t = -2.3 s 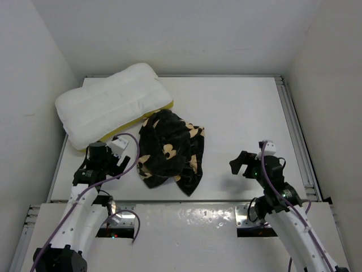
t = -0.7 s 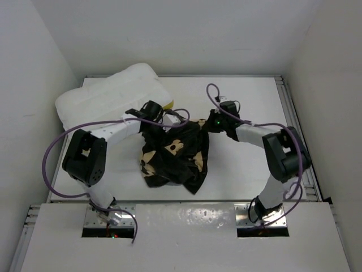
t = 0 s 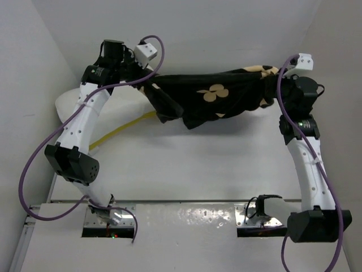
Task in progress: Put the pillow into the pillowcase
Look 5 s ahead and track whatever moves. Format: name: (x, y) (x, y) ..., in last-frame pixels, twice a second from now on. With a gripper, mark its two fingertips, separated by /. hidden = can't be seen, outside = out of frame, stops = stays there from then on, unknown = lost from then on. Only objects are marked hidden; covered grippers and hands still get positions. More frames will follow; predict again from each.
black pillowcase with tan flowers: (208, 95) (185, 98) (199, 104) (210, 118) (210, 118) (210, 117) (219, 116) (227, 117) (220, 115) (198, 104) (195, 115)
robot's left gripper: (141, 75)/(142, 76) (130, 24)/(131, 25) (188, 34)/(189, 35) (191, 72)/(204, 85) (128, 81)/(131, 82) (126, 95)/(130, 96) (154, 104)/(167, 111) (177, 107)/(191, 113) (186, 111)/(187, 111) (119, 61)/(120, 61) (130, 72)/(145, 85)
robot's right gripper: (268, 76)/(269, 76) (233, 101)/(233, 100) (237, 120)/(240, 121) (240, 121)/(241, 121) (180, 129)/(192, 119) (182, 125)/(182, 124) (270, 100)/(270, 100) (282, 139)/(282, 139) (299, 131)/(299, 132) (303, 131)/(303, 131) (287, 118)/(288, 118)

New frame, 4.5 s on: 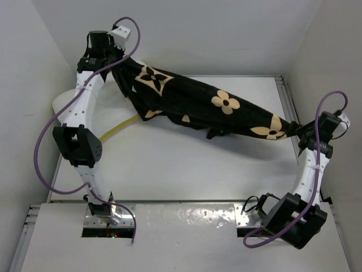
black pillowcase with tan flowers: (198, 103) (195, 114) (193, 120) (192, 120) (195, 120) (200, 115) (198, 83) (196, 80) (195, 76) (200, 89) (205, 128)
robot's left gripper: (119, 61)/(120, 62) (128, 72)/(143, 85) (149, 104)/(151, 111) (158, 118)/(161, 131) (158, 129)/(158, 130) (143, 88)/(143, 89) (81, 22)/(83, 23) (99, 37)/(100, 38) (117, 28)/(118, 29) (146, 66)/(147, 67) (145, 155)/(141, 168)
robot's right gripper: (303, 131)/(303, 131) (289, 119)/(289, 120) (277, 117)/(277, 117) (273, 122)/(273, 123) (274, 123)/(274, 123) (289, 103)/(290, 103) (328, 65)/(328, 65) (315, 59)/(315, 59) (313, 42)/(314, 43) (304, 96)/(306, 97) (304, 113)/(318, 125)

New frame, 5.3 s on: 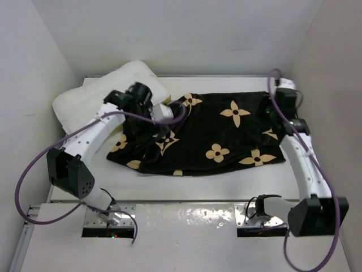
white pillow with yellow edge: (110, 104) (110, 104) (110, 104) (110, 104) (110, 103) (112, 113) (121, 143) (122, 149) (121, 150) (117, 154) (117, 158)
black pillowcase with tan flowers: (204, 135) (204, 135) (208, 133) (217, 130) (217, 130) (219, 130) (224, 130) (225, 130) stops
robot's left gripper: (140, 125)/(146, 140) (118, 125)/(133, 135) (123, 108)/(139, 117) (105, 108)/(121, 120) (116, 117)/(117, 118) (108, 102)/(109, 103) (106, 141)/(106, 163) (137, 90)/(144, 111) (154, 127)/(154, 130) (144, 134)/(144, 134) (145, 135)/(145, 136)
robot's right gripper: (257, 110)/(265, 113) (220, 136)/(234, 138) (252, 131)/(252, 131) (219, 112)/(235, 112) (176, 128)/(190, 124) (188, 126)/(188, 126) (189, 122)/(190, 122) (187, 121)/(187, 122) (192, 118)/(203, 119) (180, 115)/(188, 110) (183, 127)/(184, 126)

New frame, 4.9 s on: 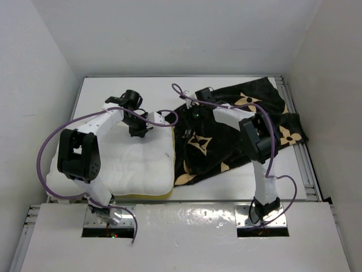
white pillow with yellow edge: (114, 159) (125, 156) (129, 142) (131, 136) (131, 136) (131, 136) (131, 134) (139, 130) (146, 128) stops
black pillowcase with tan flowers: (226, 130) (231, 129) (235, 123) (238, 120) (238, 120) (238, 120) (238, 121) (240, 122) stops
robot's left gripper: (144, 136)/(144, 137) (158, 136)/(158, 136) (153, 109)/(153, 110) (147, 104)/(154, 106) (152, 97)/(153, 98) (148, 144)/(148, 165) (151, 152)/(152, 153) (163, 132)/(163, 133) (163, 144)/(163, 146) (166, 142)/(166, 143) (166, 142)/(166, 143)
robot's right gripper: (182, 128)/(187, 124) (180, 113)/(180, 113) (176, 119)/(176, 119) (172, 115)/(188, 112) (197, 135)/(202, 135) (192, 145)/(202, 144) (199, 146)/(200, 146) (194, 158)/(195, 158) (202, 172)/(209, 167) (204, 152)/(207, 151) (204, 136)/(208, 136)

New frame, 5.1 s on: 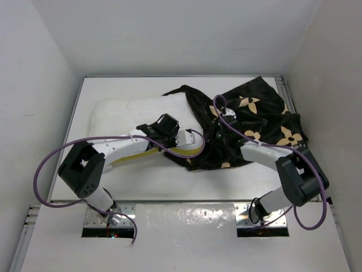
white pillow with yellow edge: (148, 128) (148, 128) (148, 128) (148, 128) (151, 127) (152, 129) (154, 129) (160, 127) (167, 126) (172, 125) (172, 122)
black pillowcase with tan flowers: (241, 124) (241, 124) (241, 124) (240, 125) (240, 125) (239, 125) (239, 124) (240, 121) (241, 117) (240, 114) (234, 110)
robot's left gripper: (166, 142)/(166, 143) (166, 142)/(166, 143) (165, 144)/(165, 145) (166, 142)/(167, 143) (171, 134)/(173, 139) (151, 113)/(163, 128) (96, 117)/(115, 119) (104, 118)/(121, 120) (125, 117)/(125, 117) (136, 115)/(137, 115) (142, 107)/(142, 107)
robot's right gripper: (204, 136)/(207, 137) (201, 140)/(212, 142) (208, 139)/(208, 139) (198, 143)/(199, 143) (182, 135)/(182, 135) (187, 142)/(188, 142) (189, 82)/(197, 83) (193, 99)/(197, 100) (187, 95)/(188, 95) (188, 78)/(189, 78) (158, 97)/(159, 97)

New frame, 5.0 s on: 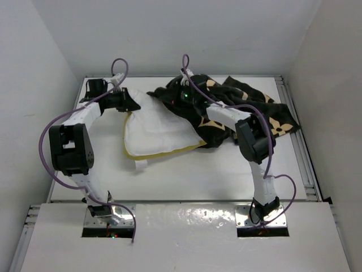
white pillow with yellow edge: (173, 122) (166, 132) (166, 132) (166, 131) (165, 129) (166, 125) (181, 115) (191, 115) (192, 116) (191, 112) (189, 106)
black pillowcase with tan flowers: (233, 110) (238, 115) (238, 115) (238, 115) (234, 110) (227, 100) (240, 108) (252, 124) (255, 127) (253, 124) (250, 119)
robot's left gripper: (140, 107)/(140, 107) (118, 126)/(129, 126) (114, 121)/(117, 130) (156, 142)/(152, 162) (159, 146)/(159, 147) (174, 134)/(175, 134) (182, 128)/(183, 129) (181, 125)/(183, 127) (176, 107)/(179, 111) (145, 128)/(149, 146) (158, 128)/(158, 129)
robot's right gripper: (160, 99)/(162, 99) (174, 96)/(191, 95) (220, 146)/(233, 148) (216, 164)/(229, 166) (220, 140)/(222, 141) (200, 113)/(200, 113) (189, 135)/(189, 135) (189, 147)/(199, 144) (214, 122)/(228, 126) (232, 133)/(250, 143) (230, 118)/(233, 119)

